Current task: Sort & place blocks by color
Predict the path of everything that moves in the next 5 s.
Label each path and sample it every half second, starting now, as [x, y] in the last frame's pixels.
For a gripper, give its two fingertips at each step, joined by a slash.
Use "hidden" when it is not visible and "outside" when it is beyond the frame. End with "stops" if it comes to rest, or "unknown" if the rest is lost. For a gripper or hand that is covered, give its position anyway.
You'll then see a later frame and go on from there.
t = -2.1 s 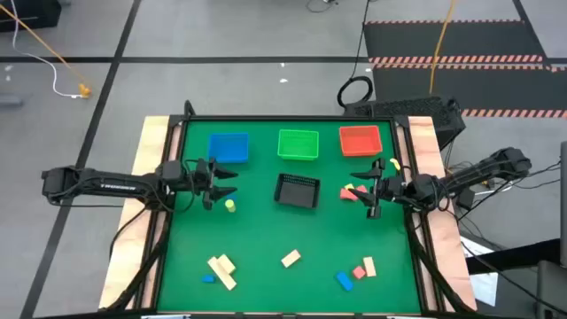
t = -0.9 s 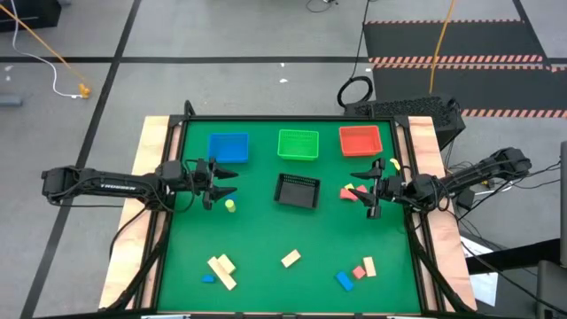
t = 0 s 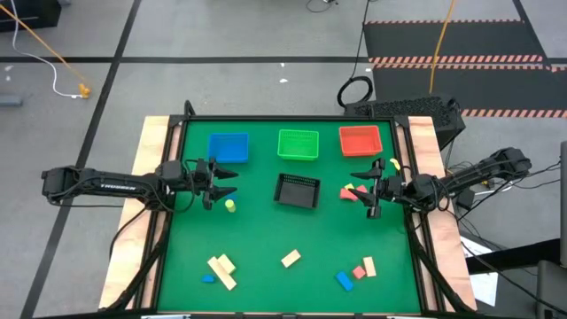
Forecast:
red rectangular block: [349, 195] [349, 195] [349, 195] [349, 195] [349, 195] [349, 195] [349, 195] [349, 195] [349, 195] [347, 189] [344, 164]
robot's right gripper: [348, 190]/[350, 176] [348, 190]/[350, 176] [348, 189]/[350, 176] [356, 183]/[357, 170] [360, 176]/[359, 163] [343, 167]/[349, 156] [344, 199]/[349, 184] [345, 203]/[349, 189] [345, 200]/[350, 186] [346, 199]/[348, 193] [343, 159]/[347, 155]

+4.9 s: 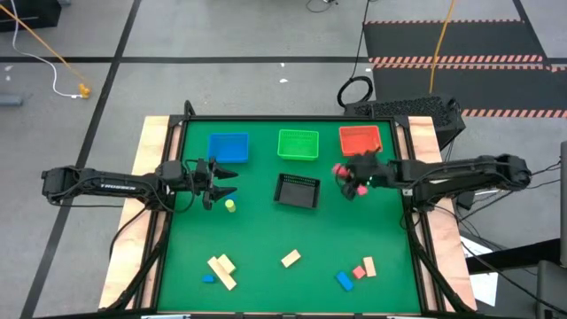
red rectangular block: [341, 171] [356, 136] [359, 140] stops
robot's left gripper: [238, 176]/[237, 189] [238, 176]/[237, 189] [238, 176]/[237, 189] [238, 176]/[237, 189] [233, 161]/[230, 175] [253, 183]/[253, 195] [238, 204]/[244, 214] [231, 202]/[241, 210] stops
robot's right gripper: [339, 171]/[343, 167] [359, 135]/[365, 133] [357, 135]/[369, 130] [337, 147]/[343, 139] [331, 162]/[334, 152] [330, 162]/[334, 152] [331, 164]/[334, 153] [332, 171]/[336, 161] [331, 166]/[334, 156] stops

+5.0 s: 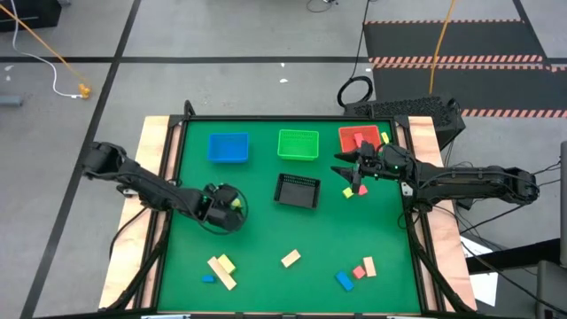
light green cylinder: [236, 204] [239, 203] [262, 190] [273, 157] [289, 143] [292, 143] stops
robot's left gripper: [232, 198]/[242, 208] [241, 202]/[246, 206] [268, 185]/[272, 190] [270, 150]/[274, 154] [290, 138]/[295, 142] [290, 138]/[296, 143] [293, 140]/[303, 147] [288, 188]/[293, 196] [240, 203]/[249, 210] [227, 193]/[242, 198] [227, 194]/[236, 197]

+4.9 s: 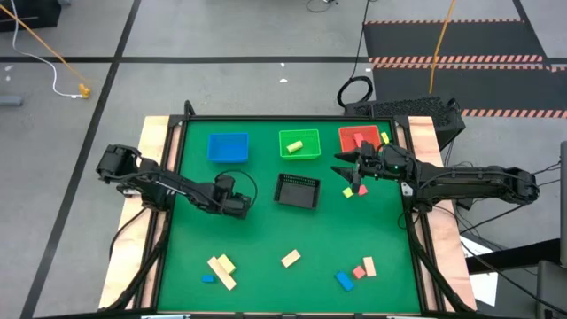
robot's left gripper: [226, 194]/[237, 197] [235, 196]/[236, 196] [234, 200]/[242, 202] [223, 206]/[237, 210] [220, 202]/[227, 214] [217, 202]/[219, 213] [221, 203]/[224, 209] [233, 159]/[238, 164] [229, 141]/[239, 145] [252, 158]/[259, 163] [259, 224]/[265, 227]

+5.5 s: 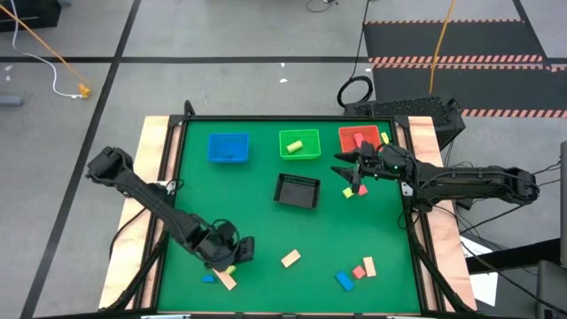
robot's left gripper: [243, 262]/[252, 260] [222, 269]/[237, 263] [223, 265]/[241, 258] [232, 247]/[237, 247] [239, 247]/[244, 248] [223, 261]/[237, 267] [207, 265]/[224, 274] [217, 265]/[233, 273] [221, 259]/[234, 270] [220, 258]/[221, 259] [236, 245]/[237, 246]

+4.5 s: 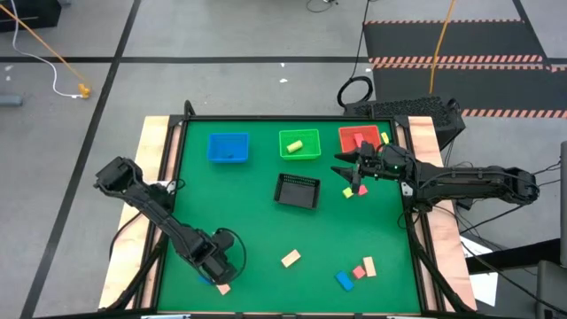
light green arch block: hidden hidden [276, 206] [296, 144] [299, 143] [302, 141] [303, 148] stops
robot's left gripper: [220, 258]/[221, 259] [236, 245]/[237, 246] [281, 207]/[282, 208] [299, 148]/[300, 149] [306, 140]/[307, 141] [304, 140]/[306, 141] [305, 138]/[312, 143] [314, 152]/[321, 162] [312, 167]/[318, 178] [311, 169]/[317, 181] [310, 171]/[316, 182]
robot's right gripper: [331, 167]/[334, 156] [331, 167]/[334, 156] [331, 167]/[334, 156] [331, 167]/[334, 156] [331, 166]/[334, 156] [332, 171]/[334, 162] [344, 169]/[350, 160] [357, 180]/[366, 173] [357, 187]/[367, 181] [359, 191]/[366, 186] [355, 184]/[356, 183]

